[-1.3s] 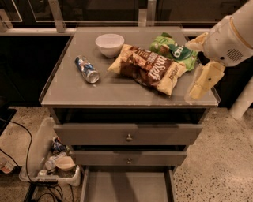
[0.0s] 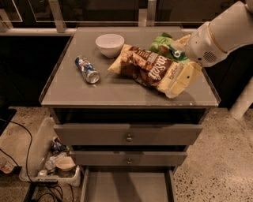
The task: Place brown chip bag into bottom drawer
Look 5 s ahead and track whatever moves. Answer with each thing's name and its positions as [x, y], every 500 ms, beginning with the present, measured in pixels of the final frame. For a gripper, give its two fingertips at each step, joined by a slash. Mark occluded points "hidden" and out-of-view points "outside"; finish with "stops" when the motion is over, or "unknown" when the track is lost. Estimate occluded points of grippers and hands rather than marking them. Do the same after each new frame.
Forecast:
brown chip bag: [147, 69] [147, 69] [147, 69] [147, 69] [147, 69] [147, 69] [147, 68] [147, 68] [146, 67] [148, 68] [154, 76]
robot gripper: [170, 95]/[171, 46] [159, 91]/[162, 45] [151, 90]/[157, 49] [145, 90]/[152, 51] [139, 89]/[147, 53] [139, 87]/[146, 55] [138, 82]/[144, 60] [139, 78]/[143, 63] [140, 74]/[143, 65] [144, 72]/[146, 66] [152, 78]/[154, 71]

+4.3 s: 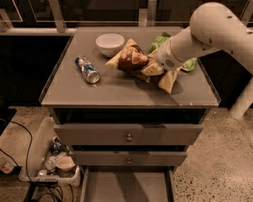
brown chip bag: [146, 66] [152, 73] [158, 82] [167, 98] [177, 121] [174, 130] [171, 151] [165, 160] [162, 164] [158, 168] [150, 176]
robot gripper: [142, 72]/[144, 66] [149, 75]/[152, 69] [157, 83]/[160, 77] [167, 99]/[169, 91] [178, 125]/[180, 113] [175, 134]/[177, 122] [170, 153]/[173, 141] [166, 164]/[169, 152] [164, 168]/[166, 156] [159, 173]/[161, 161] [151, 181]/[154, 170]

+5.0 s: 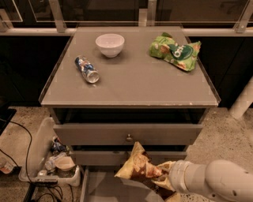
brown chip bag: [150, 176] [148, 176] [151, 172] [150, 174] [149, 182] [149, 188] [149, 189] [147, 189] [145, 187] [145, 184] [145, 183]
robot gripper: [151, 181]/[154, 170] [150, 181]/[152, 172] [151, 176]/[153, 168] [151, 179]/[152, 170] [149, 187]/[150, 178] [149, 192]/[150, 183] [148, 193]/[149, 184] [146, 192]/[147, 184] [145, 191]/[145, 182] [144, 187]/[146, 180] [145, 187]/[146, 180]

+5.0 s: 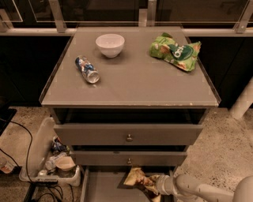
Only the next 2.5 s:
robot gripper: [145, 187]/[146, 180] [144, 189]/[146, 180] [143, 193]/[145, 180] stops

